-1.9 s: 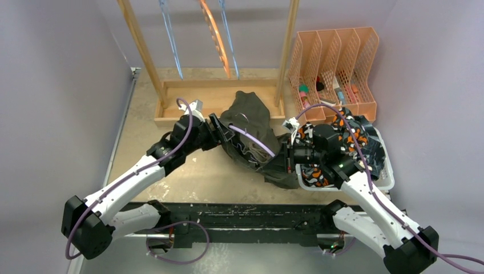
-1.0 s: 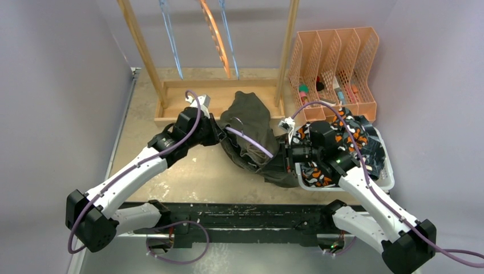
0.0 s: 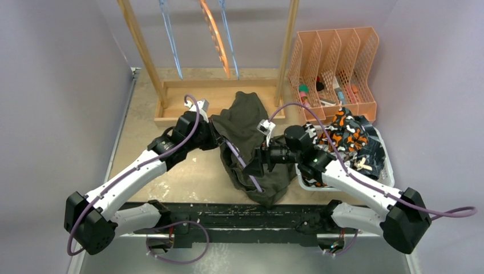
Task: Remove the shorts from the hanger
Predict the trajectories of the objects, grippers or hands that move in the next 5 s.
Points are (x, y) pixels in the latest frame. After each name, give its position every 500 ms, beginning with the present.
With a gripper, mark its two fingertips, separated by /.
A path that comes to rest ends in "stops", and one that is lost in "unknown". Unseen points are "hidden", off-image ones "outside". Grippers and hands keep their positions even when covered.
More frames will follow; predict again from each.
olive green shorts: (253, 147) (253, 147) (249, 143) (235, 142) stops
purple hanger: (240, 160) (240, 160) (240, 157) (226, 152) (226, 154) (231, 155) (230, 154) (229, 154) (225, 154) stops
robot's left gripper: (223, 140)/(224, 139) (223, 139)/(224, 139) (213, 134)/(214, 134) (189, 132)/(190, 131) (188, 133)/(189, 133) (195, 137)/(196, 137) (192, 135)/(193, 135) (191, 137)/(192, 137) (182, 133)/(183, 133) (181, 132)/(182, 132) (179, 132)/(180, 131)
robot's right gripper: (242, 170)/(249, 162) (232, 166)/(239, 159) (237, 160)/(237, 160) (226, 161)/(226, 161) (227, 163)/(228, 163) (237, 164)/(237, 164) (238, 166)/(238, 166) (241, 169)/(241, 169) stops

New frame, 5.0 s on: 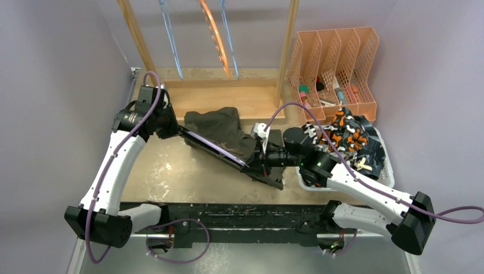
olive green shorts: (234, 144) (234, 145) (236, 152) (237, 154) (238, 155) (239, 156) (239, 156) (239, 156) (240, 156) (241, 158) (242, 160)
purple hanger: (223, 152) (225, 154) (225, 152) (223, 148) (227, 143) (229, 140) (229, 139) (227, 139) (224, 138) (220, 144) (216, 151)
robot's left gripper: (179, 131)/(180, 131) (179, 137)/(180, 136) (181, 147)/(182, 147) (187, 154)/(188, 154) (182, 158)/(190, 154) (181, 146)/(192, 140) (194, 138)/(200, 130) (220, 139)/(227, 134) (228, 135)/(232, 132) (230, 139)/(231, 138) (225, 143)/(226, 142)
robot's right gripper: (242, 169)/(242, 169) (244, 171)/(244, 171) (242, 166)/(242, 166) (235, 163)/(235, 163) (237, 158)/(237, 158) (235, 156)/(235, 156) (233, 152)/(233, 151) (232, 153)/(232, 153) (230, 152)/(230, 152) (227, 154)/(227, 154) (234, 156)/(241, 153)

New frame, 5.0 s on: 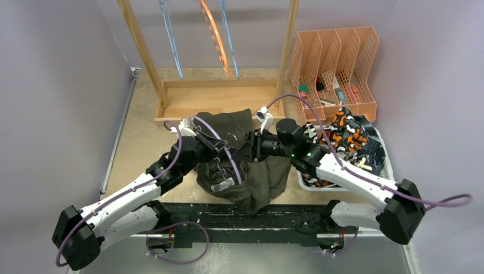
olive green shorts: (242, 160) (239, 161) (238, 162) (236, 161) (236, 160) (238, 155) (245, 165) (245, 170) (245, 171) (244, 167) (242, 157)
purple hanger: (216, 151) (216, 152) (213, 154) (199, 148) (169, 148) (132, 161) (132, 162) (134, 163) (135, 163) (136, 163) (139, 163)
robot's left gripper: (225, 142)/(226, 141) (224, 143)/(224, 142) (222, 145)/(223, 144) (211, 136)/(212, 135) (173, 129)/(174, 129) (143, 140)/(143, 139) (143, 141)/(143, 140) (144, 142)/(145, 141) (145, 143)/(146, 142) (146, 143)/(146, 142) (150, 142)/(150, 141)
robot's right gripper: (232, 156)/(239, 154) (241, 182)/(249, 180) (240, 184)/(241, 184) (249, 180)/(249, 180) (248, 180)/(248, 180) (248, 153)/(248, 153) (260, 120)/(260, 120) (239, 185)/(258, 180) (228, 185)/(248, 180) (238, 169)/(238, 169) (249, 126)/(249, 126)

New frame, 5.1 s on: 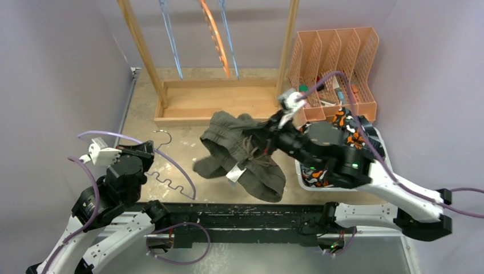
olive green shorts: (241, 155) (246, 166) stops
purple hanger: (140, 163) (144, 162) (172, 156) (195, 156) (190, 152) (190, 151) (190, 153) (202, 153) (228, 147) (249, 129) (265, 107)
robot's left gripper: (150, 142)/(151, 141) (153, 141)/(154, 140) (183, 135)/(184, 134) (192, 135)/(193, 134) (187, 134)/(187, 133) (184, 132)/(184, 131) (184, 133)/(184, 132) (189, 134)/(189, 126) (193, 130)/(196, 116) (181, 134)/(186, 119) (175, 140)/(189, 126)
robot's right gripper: (243, 128)/(243, 128) (238, 154)/(247, 151) (245, 167)/(257, 161) (232, 178)/(242, 164) (225, 182)/(236, 169) (227, 182)/(233, 172) (229, 178)/(230, 177) (236, 181)/(237, 180) (249, 183)/(250, 183) (264, 168)/(265, 168) (274, 148)/(275, 147)

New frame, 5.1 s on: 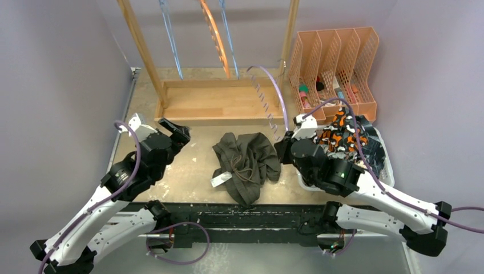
purple hanger: (268, 103) (268, 71) (265, 44) (260, 32) (255, 22) (255, 18) (254, 23) (253, 28) stops
robot's left gripper: (171, 141)/(186, 127) (156, 134)/(176, 124) (153, 138)/(174, 130) (150, 142)/(173, 135) stops
robot's right gripper: (276, 143)/(277, 143) (275, 116)/(276, 116) (272, 89)/(274, 89) (271, 72)/(272, 72) (265, 67)/(267, 66) (270, 63)/(271, 63) (264, 70)/(267, 69) (269, 76)/(277, 74) (271, 115)/(289, 112) (251, 146)/(271, 145) (236, 150)/(257, 150)

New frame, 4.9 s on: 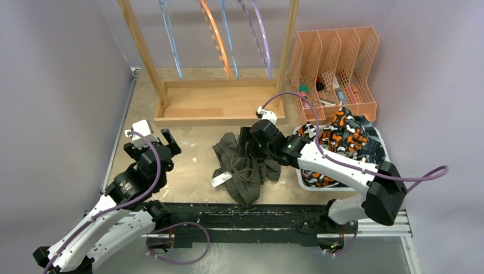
olive green shorts: (246, 167) (246, 168) (256, 167) (270, 154) (291, 143) (321, 129) (341, 131) (346, 138) (338, 154) stops
robot's right gripper: (239, 149)/(260, 149) (235, 160)/(255, 160) (256, 156)/(260, 157) (266, 137)/(267, 137) (292, 132)/(293, 132) (321, 115)/(322, 116) (337, 120)/(339, 121) (350, 133)/(351, 134) (341, 152)/(341, 152) (341, 137)/(349, 149) (347, 125)/(357, 137)

